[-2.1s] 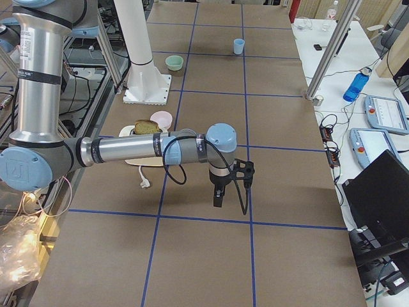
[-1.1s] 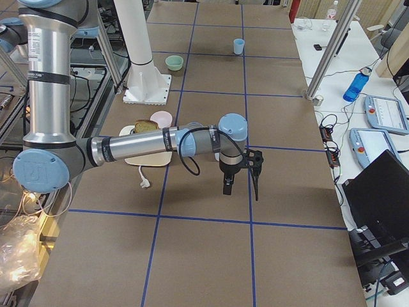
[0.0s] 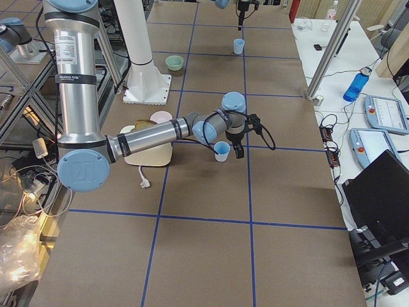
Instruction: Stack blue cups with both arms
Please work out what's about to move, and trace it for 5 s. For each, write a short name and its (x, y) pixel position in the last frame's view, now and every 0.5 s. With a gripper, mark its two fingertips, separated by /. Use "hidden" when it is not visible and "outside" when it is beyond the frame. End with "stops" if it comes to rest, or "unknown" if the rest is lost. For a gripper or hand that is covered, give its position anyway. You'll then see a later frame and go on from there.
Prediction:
light blue cup: (239, 47) (239, 47) (239, 47) (238, 47) (238, 47) (239, 49) (240, 50) (241, 52) (240, 58) (236, 65) (228, 73)
light blue cup: (222, 152) (222, 152) (222, 152) (222, 152) (222, 152) (221, 152) (221, 152) (220, 152) (224, 147) (229, 136) (232, 119)
robot's left gripper: (240, 25)/(238, 30) (239, 31)/(237, 36) (238, 36)/(236, 40) (236, 38)/(235, 42) (235, 41)/(235, 43) (236, 42)/(236, 42) (239, 43)/(239, 43) (238, 48)/(239, 48) (237, 53)/(237, 53) (236, 58)/(236, 59) (229, 67)/(229, 68)
robot's right gripper: (232, 141)/(238, 157) (227, 142)/(232, 158) (224, 142)/(229, 158) (220, 143)/(226, 159) (218, 146)/(224, 160) (218, 148)/(223, 159) (219, 152)/(222, 159) (222, 156)/(222, 157) (224, 156)/(224, 156) (233, 137)/(233, 138) (238, 120)/(238, 120)

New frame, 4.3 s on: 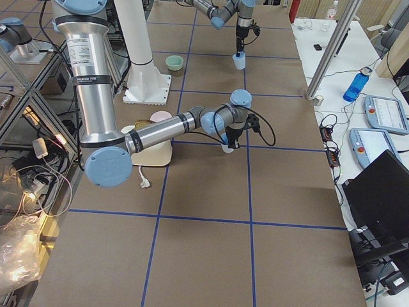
light blue cup: (240, 61) (232, 69) (224, 77) (217, 84) stops
light blue cup: (228, 143) (231, 126) (234, 110) (236, 94) (235, 88) (233, 82) (230, 76) (225, 71) (221, 70) (218, 73) (217, 77)
robot's left gripper: (237, 56)/(237, 56) (233, 63)/(233, 63) (224, 72)/(224, 72) (215, 79)/(215, 79) (212, 81)/(212, 81) (215, 77)/(215, 81) (225, 58)/(226, 64) (234, 47)/(233, 53) stops
robot's right gripper: (230, 147)/(230, 147) (236, 127)/(236, 127) (238, 109)/(238, 110) (238, 98)/(238, 98) (238, 94)/(239, 94) (238, 89)/(239, 90) (230, 79)/(230, 79) (224, 73)/(224, 74) (221, 73)/(221, 73) (219, 75)/(219, 76) (218, 76)/(218, 76)

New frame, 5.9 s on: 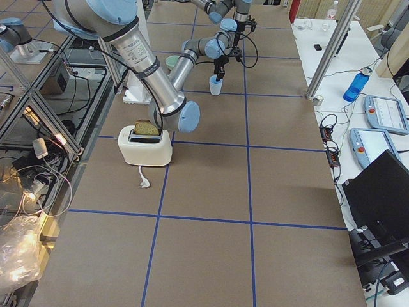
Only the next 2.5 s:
robot's left gripper: (235, 45)/(233, 50) (237, 42)/(236, 48) (247, 28)/(244, 34) (248, 13)/(244, 19) (246, 2)/(243, 7) (243, 1)/(240, 6)
robot's right gripper: (215, 74)/(217, 81) (222, 69)/(225, 81) (249, 83)/(250, 97) (267, 123)/(269, 138) (260, 166)/(260, 185) (235, 195)/(232, 217)

